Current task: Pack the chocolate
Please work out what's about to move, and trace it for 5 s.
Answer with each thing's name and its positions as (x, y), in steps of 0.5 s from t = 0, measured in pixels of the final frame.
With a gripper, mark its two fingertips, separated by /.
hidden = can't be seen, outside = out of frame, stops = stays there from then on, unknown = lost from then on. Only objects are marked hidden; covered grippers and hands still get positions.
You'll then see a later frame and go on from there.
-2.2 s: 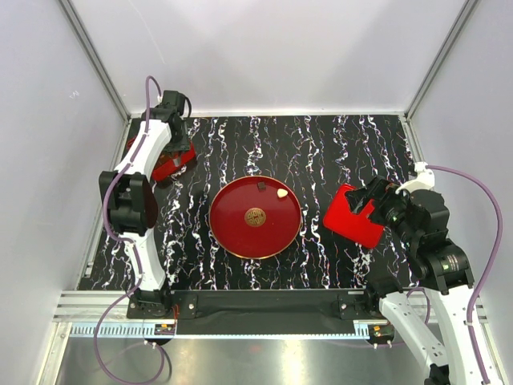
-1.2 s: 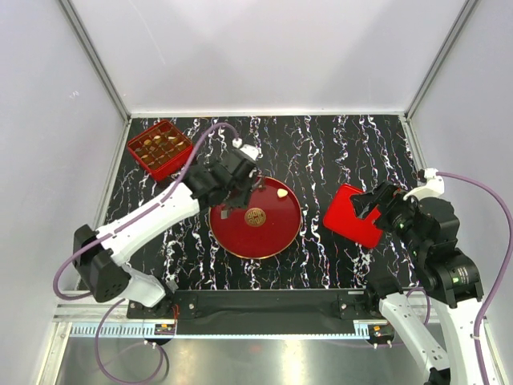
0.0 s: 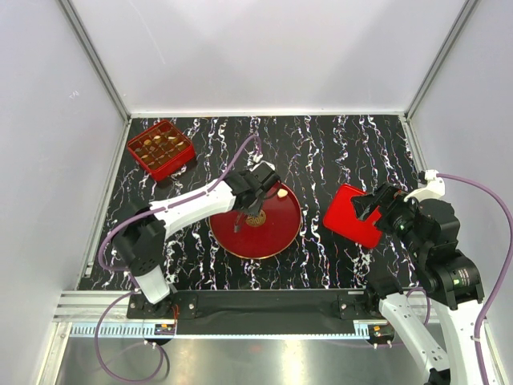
thin metal tongs: (248, 209) (243, 203) (216, 180) (176, 153) (171, 148) (171, 146) (185, 156) (242, 200) (258, 212) stops
robot's left gripper: (243, 208)/(252, 211) (236, 209)/(244, 212) (214, 169)/(223, 171) (168, 155)/(177, 154) (164, 150)/(173, 149) (161, 152)/(172, 151) (179, 149)/(191, 149) (239, 199)/(250, 204) (254, 212)/(264, 218) stops

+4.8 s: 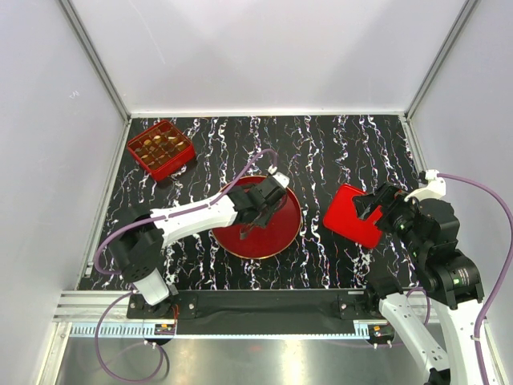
thin metal tongs: (261, 216) (253, 209) (203, 175) (161, 158) (161, 154) (163, 152) (167, 150) (176, 158) (179, 193) (181, 214) (184, 221)
robot's left gripper: (255, 214)/(263, 219) (248, 209)/(256, 213) (202, 173)/(211, 174) (153, 165)/(161, 163) (155, 154)/(163, 152) (155, 158)/(164, 157) (153, 157)/(165, 155) (181, 151)/(194, 150) (172, 200)/(184, 198) (174, 221)/(186, 218) (175, 225)/(191, 221)
robot's right gripper: (355, 197)/(381, 206) (356, 197)/(381, 207) (356, 198)/(381, 207) (351, 197)/(375, 206) (348, 196)/(372, 205) (347, 195)/(371, 203) (347, 195)/(371, 203) (348, 192)/(373, 201) (348, 198)/(372, 207) stops

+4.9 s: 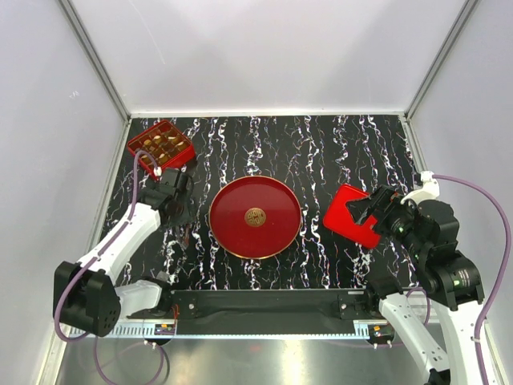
thin metal tongs: (184, 220) (184, 227) stops
red square lid: (354, 216) (354, 216) (354, 216) (354, 216) (354, 216) (354, 216) (354, 199) (330, 137) (313, 110) (300, 110) (293, 114)
robot's left gripper: (175, 224)/(190, 221) (176, 230)/(195, 227) (173, 233)/(198, 229) (186, 209)/(213, 203) (193, 189)/(219, 187) (192, 188)/(217, 188) (196, 188)/(221, 188) (214, 159)/(229, 161) (242, 118)/(242, 121) (266, 110)/(259, 111) (279, 113)/(272, 115)
robot's right gripper: (348, 202)/(372, 210) (350, 205)/(374, 213) (348, 204)/(371, 213) (334, 190)/(348, 199) (334, 191)/(343, 196) (331, 199)/(336, 202) (333, 190)/(333, 190) (322, 122)/(322, 122) (309, 101)/(309, 101) (309, 104)/(309, 104) (300, 107)/(300, 107)

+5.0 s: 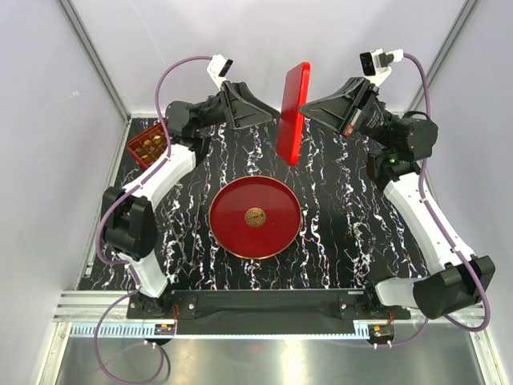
dark square chocolate: hidden hidden (168, 148) (168, 148) (168, 148) hidden hidden hidden (168, 148) (178, 145) (199, 144)
white heart chocolate: hidden hidden (163, 156) (163, 156) (163, 156) (163, 156) hidden hidden (163, 156) (172, 153) (192, 152)
red square lid: (293, 114) (293, 115) (288, 119) (288, 125) (293, 146) (298, 161) (302, 163) (298, 161) (296, 160) (287, 148) (267, 135)
red chocolate box with compartments: (161, 150) (161, 150) (161, 150) (161, 150) (161, 150) (161, 150) (161, 150) (161, 150) (161, 150) (172, 147) (193, 145)
robot's left gripper: (279, 113)/(272, 115) (280, 114)/(272, 115) (282, 119)/(273, 115) (273, 123)/(271, 120) (271, 129)/(270, 127) (262, 141)/(260, 136) (195, 125)/(202, 116) (142, 172)/(148, 162) (146, 176)/(150, 169) (159, 169)/(160, 167) (178, 166)/(180, 164)
robot's right gripper: (300, 107)/(300, 107) (302, 109)/(302, 109) (297, 112)/(297, 112) (304, 117)/(305, 118) (302, 149)/(306, 152) (303, 155)/(304, 156) (308, 158)/(309, 158) (304, 155)/(305, 155) (300, 155)/(301, 155) (291, 144)/(291, 145) (270, 130)/(270, 130)

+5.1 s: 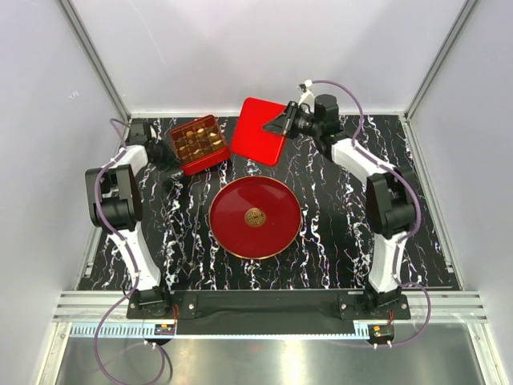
red square lid: (261, 132) (248, 131) (235, 131) (229, 131) (227, 132) (226, 132) (223, 131) (222, 131) (221, 135) stops
red chocolate box with compartments: (200, 145) (205, 147) (211, 149) stops
robot's left gripper: (181, 166)/(183, 164) (184, 164)/(193, 159) (194, 134)/(204, 127) (206, 126)/(208, 125) (203, 124)/(203, 122) (201, 126)/(202, 125) (199, 126)/(199, 124) (198, 124)/(197, 122) stops
robot's right gripper: (264, 128)/(265, 128) (244, 125)/(245, 125) (237, 126)/(238, 126) (233, 128)/(234, 129) (234, 130)/(236, 133) (233, 132)/(234, 136) (231, 128)/(233, 133) (231, 128)/(232, 133) (231, 135)/(232, 141) stops

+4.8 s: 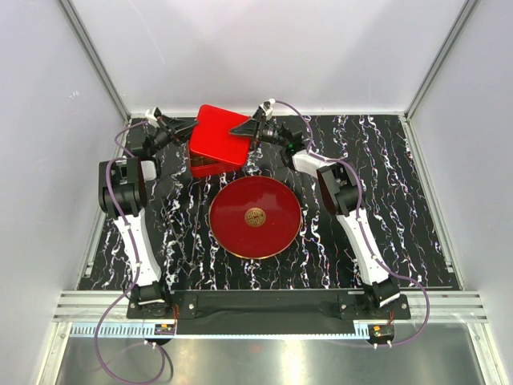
red square lid: (220, 136) (222, 136) (247, 140) (242, 132) (237, 127) (233, 129) (221, 130) (211, 129) (208, 131) (207, 138) (207, 140)
robot's left gripper: (197, 122)/(196, 121) (197, 122)/(197, 120) (177, 111)/(176, 110) (188, 123)/(187, 117) (205, 137)/(209, 129) (212, 128)/(212, 127) (201, 117)/(201, 116) (189, 118)/(188, 117) (188, 126)/(188, 125) (185, 139)/(184, 135) (186, 146)/(187, 141)
robot's right gripper: (231, 132)/(232, 140) (232, 134)/(233, 143) (257, 128)/(257, 129) (252, 124)/(252, 125) (246, 114)/(246, 115) (245, 117)/(245, 121) (247, 130)/(247, 138) (243, 120)/(243, 127) (240, 129)/(243, 136) (240, 132)/(245, 138) (240, 135)/(245, 140)

